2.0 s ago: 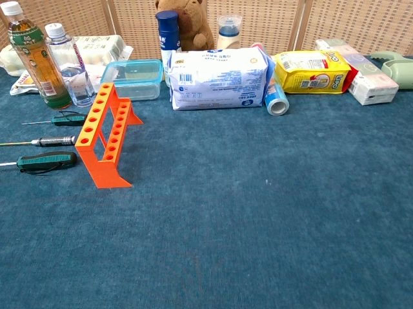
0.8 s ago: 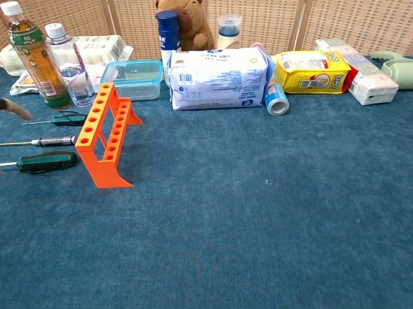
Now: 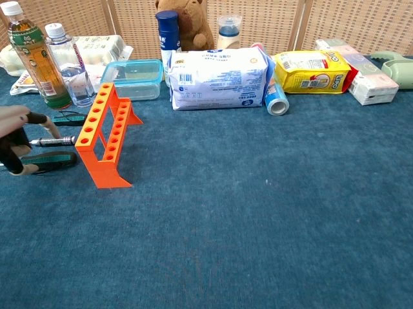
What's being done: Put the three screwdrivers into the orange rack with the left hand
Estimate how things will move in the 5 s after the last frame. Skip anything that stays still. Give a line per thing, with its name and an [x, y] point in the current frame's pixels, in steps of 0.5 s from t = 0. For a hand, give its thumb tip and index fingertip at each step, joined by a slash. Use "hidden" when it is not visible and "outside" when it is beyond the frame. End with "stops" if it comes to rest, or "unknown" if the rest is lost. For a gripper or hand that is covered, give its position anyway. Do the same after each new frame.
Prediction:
large green and black screwdriver: [40, 162] [40, 162] [37, 165] [32, 145] [1, 91] [1, 88] [2, 88] [8, 84] [17, 78] [25, 82] [29, 83]
left robot hand: [37, 168]/[59, 137] [49, 174]/[69, 145] [52, 177]/[67, 156] [46, 155]/[63, 136] outside outside outside outside outside outside outside

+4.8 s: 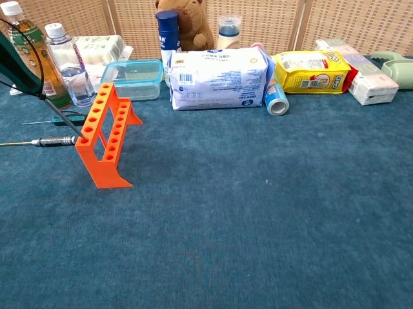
large green and black screwdriver: [27, 82] [31, 85] [40, 88] [48, 93] [53, 106] [56, 113] [63, 116] [72, 118] stops
left robot hand: outside [0, 55]/[8, 23] [13, 68]/[27, 39] [24, 81]/[43, 54] [30, 96]/[48, 68] [37, 103]/[54, 78] [43, 106]/[63, 79] [42, 107]/[68, 72] [8, 60]/[38, 28] outside outside

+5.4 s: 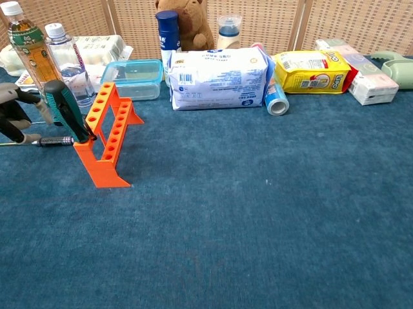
black and silver screwdriver: [43, 142] [43, 142] [45, 141] [45, 125] [34, 78] [25, 50] [34, 50] [45, 53] [48, 59] stops
left robot hand: [41, 137]/[51, 123] [54, 144]/[65, 132] [60, 147]/[69, 136] [61, 135]/[69, 123] [39, 80]/[46, 61] [11, 37]/[18, 14] [14, 32]/[22, 8] [23, 33]/[32, 11] [30, 41]/[44, 23] stops

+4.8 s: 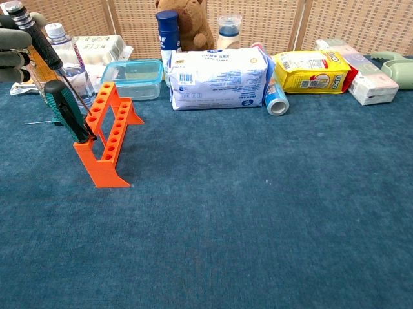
black and silver screwdriver: [50, 57] [52, 61] [57, 64] [72, 85] [83, 103] [86, 103] [87, 106] stops
left robot hand: [32, 40]/[46, 21] [35, 44]/[48, 26] [42, 48]/[54, 30] [56, 67]/[65, 50] [70, 86]/[79, 69] [77, 89]/[87, 73] [70, 72]/[94, 57] [61, 55]/[87, 31] [64, 57]/[88, 14] [59, 76]/[78, 49] [43, 37]/[72, 0]

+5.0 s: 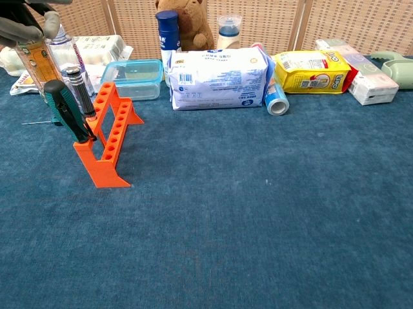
left robot hand: [43, 37]/[72, 0] [56, 51]/[91, 5] [56, 56]/[92, 13] [53, 58]/[93, 21] [66, 61]/[106, 23] [70, 69]/[111, 31] [69, 63]/[109, 22] [46, 60]/[71, 25] [18, 86]/[28, 57] [16, 115]/[39, 64] [43, 118]/[63, 81]

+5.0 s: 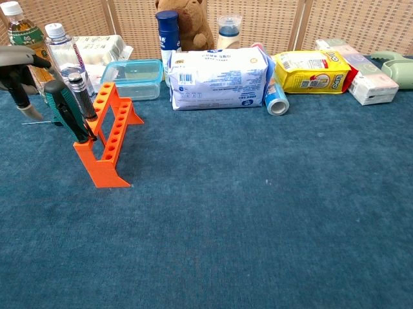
small green and black screwdriver: [60, 121] [60, 121] [60, 121] [60, 121] [61, 120] [62, 121] [63, 121] hidden [68, 104] [64, 68] [58, 49]
left robot hand: [43, 118]/[63, 81] [54, 121]/[71, 92] [62, 123]/[76, 102] [65, 124]/[78, 108] [67, 125]/[78, 113] [69, 126]/[79, 115] [71, 128]/[80, 116] [71, 126]/[81, 114] [71, 107]/[83, 95] [64, 66]/[77, 56] [45, 37]/[60, 22]

